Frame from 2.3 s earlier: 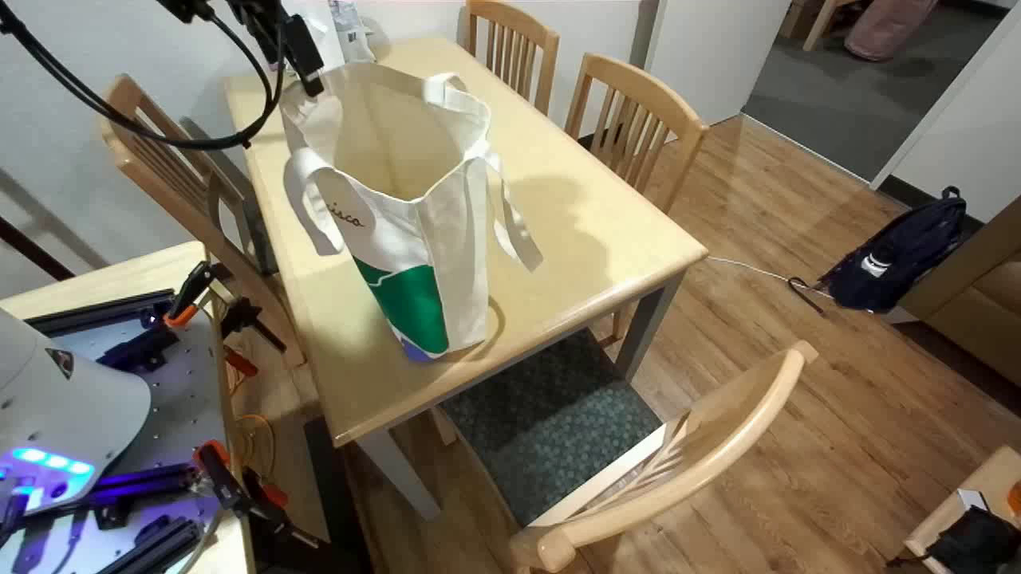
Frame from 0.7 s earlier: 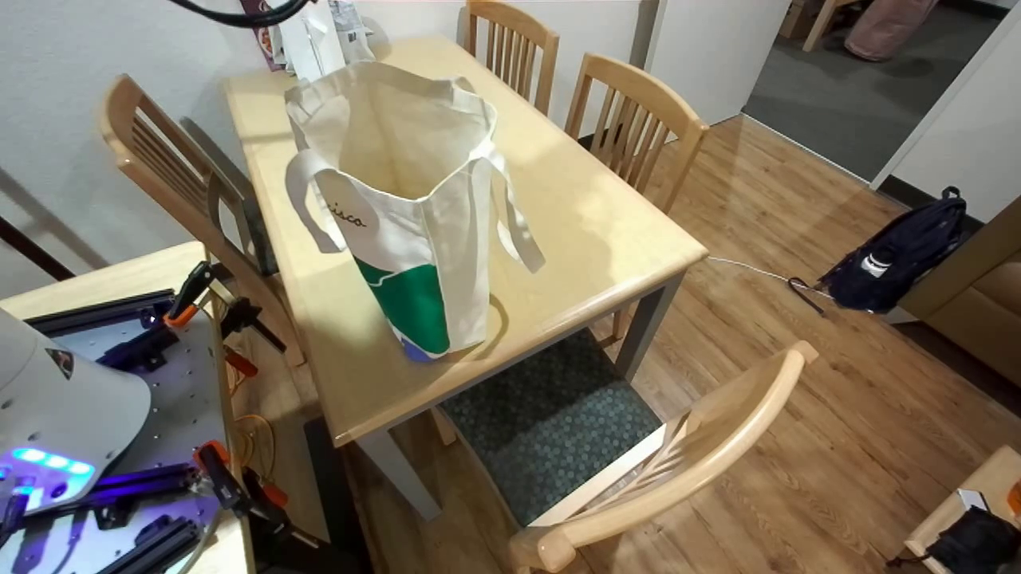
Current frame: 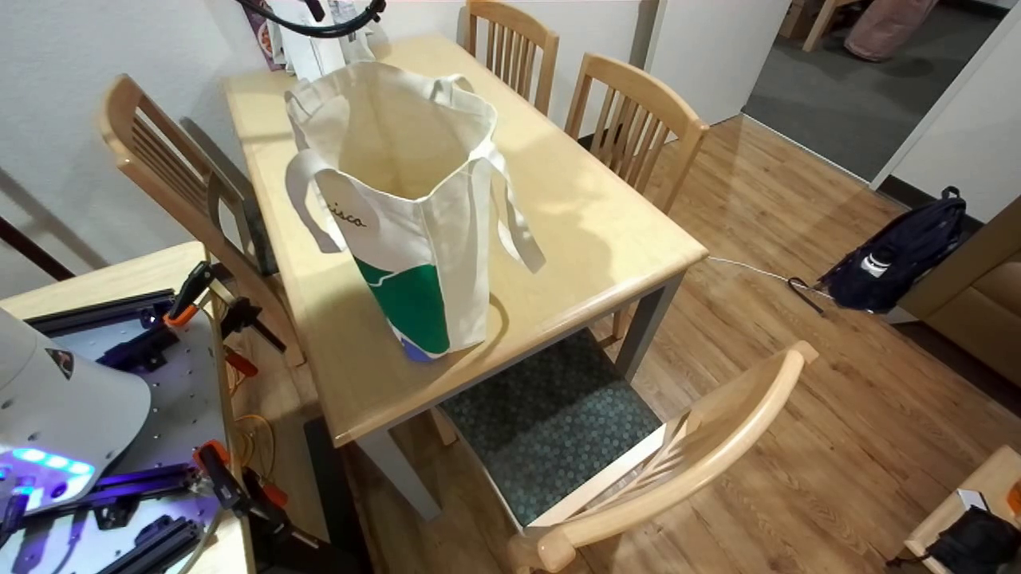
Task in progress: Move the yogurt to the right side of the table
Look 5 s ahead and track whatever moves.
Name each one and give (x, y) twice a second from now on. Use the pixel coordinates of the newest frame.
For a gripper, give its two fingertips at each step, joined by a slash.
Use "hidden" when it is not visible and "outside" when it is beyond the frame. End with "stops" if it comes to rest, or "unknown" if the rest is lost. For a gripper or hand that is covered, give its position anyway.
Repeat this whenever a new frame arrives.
canvas tote bag: (404, 206) (404, 206) (404, 206) (404, 206) (404, 206) (404, 206) (404, 206) (404, 206) (404, 206) (408, 205) (428, 198)
black robot gripper: outside outside (371, 76)/(339, 70) (381, 121)/(338, 126) (382, 142)/(338, 148) (393, 151)/(348, 158) (401, 161)/(357, 167) (402, 169)/(358, 175) (401, 174)/(356, 180) (415, 165)/(371, 172) (442, 141)/(397, 151)

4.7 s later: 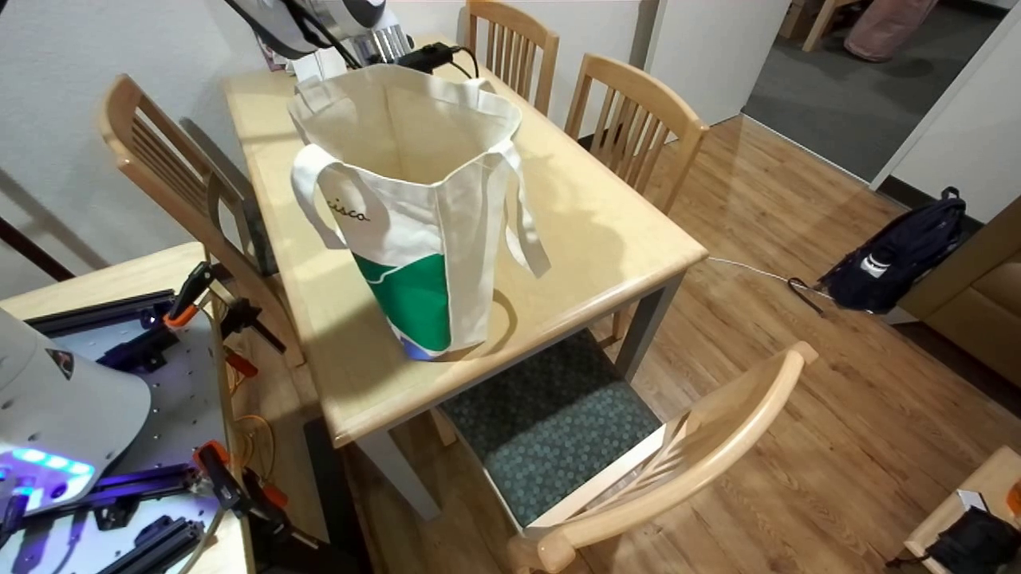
canvas tote bag: (412, 204) (433, 197) (411, 203) (404, 206) stops
black robot gripper: (426, 156)/(381, 164) (448, 136)/(403, 145) (444, 138)/(399, 147) (433, 152)/(388, 160) (425, 161)/(381, 169) (422, 168)/(377, 176) (419, 168)/(374, 176) (419, 174)/(374, 182) (422, 185)/(378, 193) (430, 193)/(388, 202) (447, 194)/(408, 205)

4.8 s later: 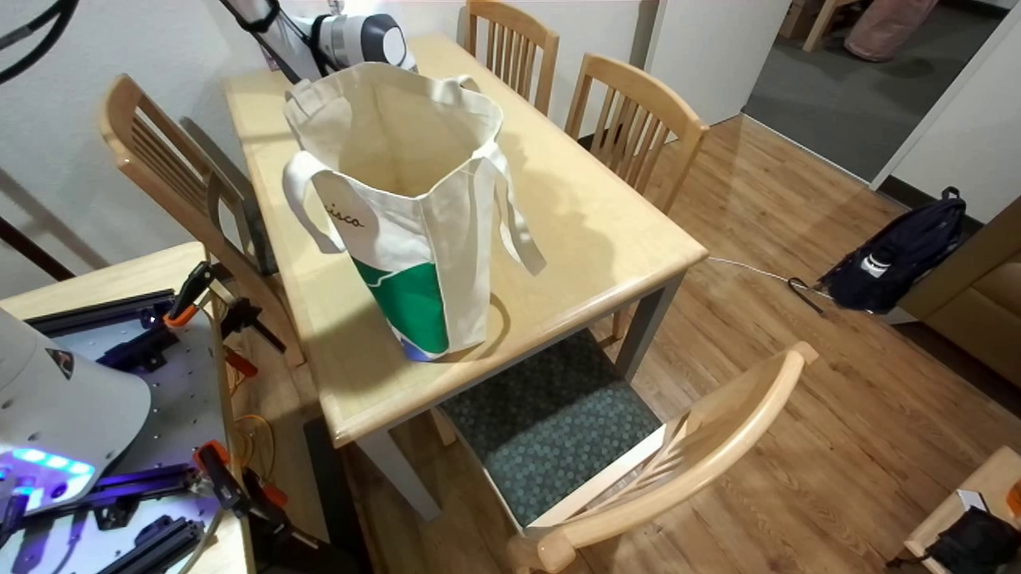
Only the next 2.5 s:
black robot gripper: (437, 195)/(397, 204) (461, 193)/(425, 207) (486, 191)/(453, 208) (510, 183)/(476, 203) (504, 168)/(470, 185) (488, 124)/(452, 137)

